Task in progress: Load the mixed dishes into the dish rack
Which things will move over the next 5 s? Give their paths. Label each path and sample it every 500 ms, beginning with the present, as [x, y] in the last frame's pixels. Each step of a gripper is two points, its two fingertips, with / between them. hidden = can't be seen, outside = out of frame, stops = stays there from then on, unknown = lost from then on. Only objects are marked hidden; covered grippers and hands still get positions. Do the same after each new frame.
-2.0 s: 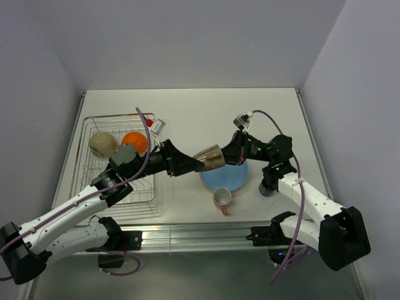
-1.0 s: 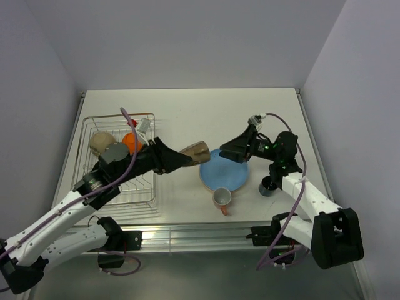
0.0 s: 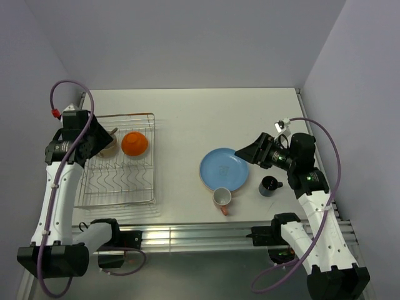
brown mug: [106, 140] [109, 142] [112, 145] [113, 147] [115, 147] [117, 149] [119, 149] [119, 149] hidden [119, 149] [119, 149]
robot's left gripper: [98, 147]/[110, 138] [103, 149]/[112, 138] [107, 154]/[112, 141] [109, 152]/[113, 140] [111, 152]/[115, 140] [113, 154]/[118, 142] [112, 154]/[120, 135] [110, 148]/[117, 127] [145, 156]/[159, 141] [165, 165]/[182, 154] [167, 166]/[186, 158]
robot's right gripper: [236, 152]/[245, 156] [235, 154]/[245, 157] [235, 155]/[244, 158] [235, 156]/[244, 159] [235, 157]/[244, 159] [235, 157]/[244, 159] [235, 157]/[244, 159] [234, 163]/[245, 166] [227, 189]/[240, 189] [226, 197]/[238, 197] [226, 192]/[227, 192]

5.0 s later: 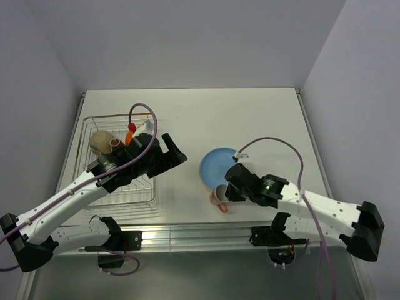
pink mug: [220, 197] [211, 167] [212, 165] [213, 161] [213, 159] [200, 152] [157, 132] [132, 135] [135, 141] [140, 150] [142, 156]
robot's left gripper: [167, 166]/[186, 157] [186, 159]/[199, 157] [198, 159]/[206, 159] [204, 161]/[209, 161] [207, 161]/[211, 160] [203, 158]/[206, 156] [148, 136]/[159, 130] [126, 136]/[141, 131] [126, 142]/[141, 139] [132, 152]/[146, 149] [135, 156]/[148, 153]
robot's right gripper: [227, 194]/[228, 193] [216, 165]/[217, 165] [212, 163]/[212, 163] [210, 160]/[210, 160] [209, 159]/[209, 159] [213, 151]/[210, 157] [231, 144]/[238, 150] [233, 155]/[244, 160] [234, 158]/[246, 162] [235, 161]/[247, 165] [252, 157]/[269, 166]

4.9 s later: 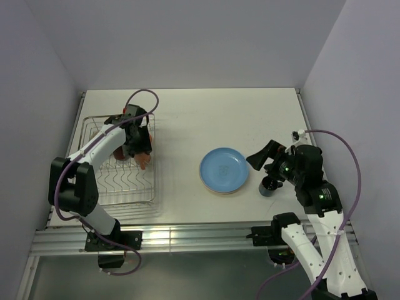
dark blue mug: [269, 186] [269, 186] [269, 186] [269, 186] [269, 186] [268, 185] [258, 179] [241, 170] [225, 162] [215, 156] [213, 154]
robot's left gripper: [135, 156]/[148, 153] [134, 155]/[149, 152] [134, 160]/[153, 155] [125, 152]/[147, 145] [118, 141]/[140, 133] [116, 143]/[139, 135] [122, 145]/[143, 138] [163, 154]/[173, 147] [194, 160]/[194, 149] [205, 158]/[202, 143] [211, 162]/[209, 146]
robot's right gripper: [248, 158]/[264, 165] [263, 166]/[282, 178] [267, 178]/[283, 193] [271, 182]/[283, 198] [271, 184]/[280, 195] [272, 189]/[275, 193] [273, 184]/[274, 184] [246, 152]/[246, 153] [228, 152]/[228, 152] [218, 155]/[218, 156] [215, 153]/[215, 153]

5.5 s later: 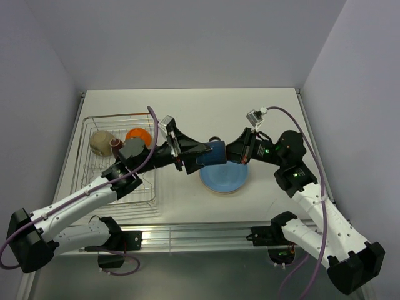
dark blue mug: [211, 152] [196, 151] [156, 165] [140, 188] [125, 165] [88, 152] [84, 154] [84, 154] [86, 151] [91, 149] [96, 152]
robot's left gripper: [212, 160]/[210, 148] [198, 158]/[198, 148] [149, 172]/[157, 159] [134, 197]/[143, 180] [125, 180]/[131, 163] [81, 159]/[86, 142] [78, 160]/[88, 146] [76, 160]/[88, 147] [80, 159]/[92, 148] [88, 158]/[99, 146] [93, 160]/[104, 148]
robot's right gripper: [213, 152]/[213, 153] [212, 152]/[216, 156] [229, 155]/[242, 161] [236, 165]/[251, 169] [240, 170]/[256, 173] [241, 174]/[259, 175] [240, 175]/[258, 176] stops

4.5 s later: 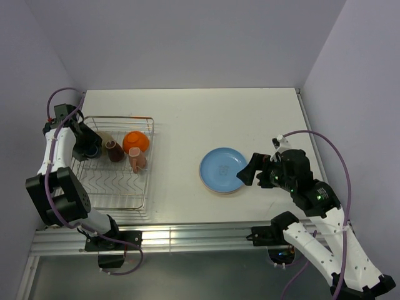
dark blue mug: [91, 149] [96, 152] [100, 155] stops
robot's left gripper: [88, 158]/[99, 146] [94, 160]/[105, 148] [96, 162]/[108, 152] [93, 164]/[108, 150] [87, 158]/[103, 142] [95, 149]/[110, 135] [147, 155]/[163, 148] [136, 171]/[149, 167] [142, 179]/[152, 177] [153, 175]/[153, 175] [151, 174]/[165, 170]
robot's right gripper: [238, 174]/[256, 175] [238, 174]/[256, 175] [238, 174]/[256, 175] [238, 174]/[256, 175] [236, 175]/[254, 178] [237, 175]/[251, 181] [246, 173]/[253, 177] [248, 171]/[255, 175] stops

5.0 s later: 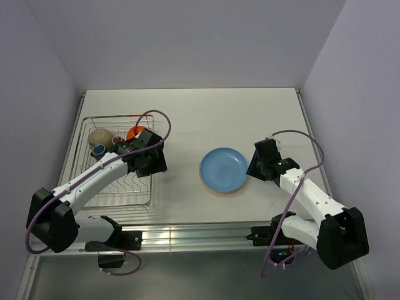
blue plate: [224, 170] [224, 169] [223, 167] [224, 157] [216, 159] [198, 161] [165, 154] [138, 164] [119, 158] [116, 159] [115, 161]
robot's left gripper: [150, 174]/[164, 170] [147, 166]/[164, 161] [148, 168]/[165, 163] [157, 164]/[173, 159] [179, 168]/[194, 162] [191, 163]/[195, 161] [151, 157]/[153, 156] [124, 171]/[127, 170] [100, 161]/[104, 159] stops
robot's right gripper: [248, 172]/[254, 174] [246, 171]/[249, 173] [246, 172]/[246, 172] [248, 162]/[248, 162] [243, 160]/[243, 160] [233, 165]/[233, 165] [233, 157]/[246, 158] [233, 157]/[246, 159] [232, 160]/[245, 160] [231, 161]/[243, 161] [230, 164]/[241, 164]

